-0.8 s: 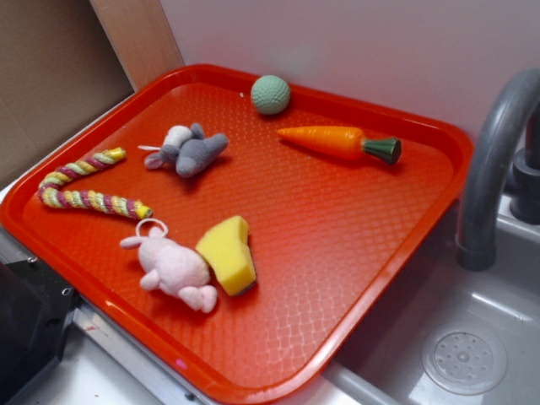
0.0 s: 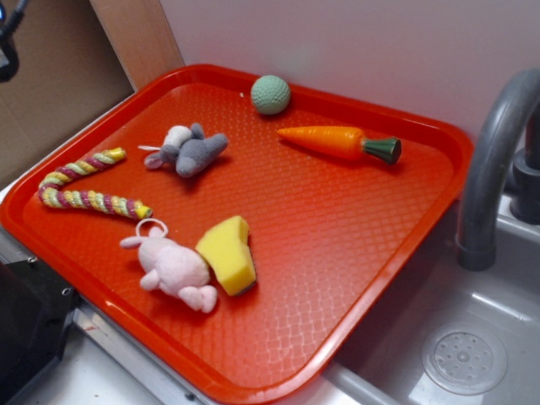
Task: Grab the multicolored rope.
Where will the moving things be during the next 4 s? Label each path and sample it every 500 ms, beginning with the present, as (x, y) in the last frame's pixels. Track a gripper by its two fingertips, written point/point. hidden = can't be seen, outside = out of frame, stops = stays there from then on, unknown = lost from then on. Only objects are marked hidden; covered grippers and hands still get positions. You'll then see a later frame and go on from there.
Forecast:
multicolored twisted rope: (87, 188) (87, 188) (87, 188) (88, 188) (93, 186) (96, 185) (114, 193) (119, 151) (124, 110)
robot's right gripper: (3, 28)/(15, 66) (70, 64)/(44, 115) (104, 136)/(74, 183) (123, 187)/(93, 233) (131, 196)/(107, 237) (128, 201)/(117, 228) (146, 195)/(145, 215) (164, 136)/(175, 152) (146, 47)/(170, 55)

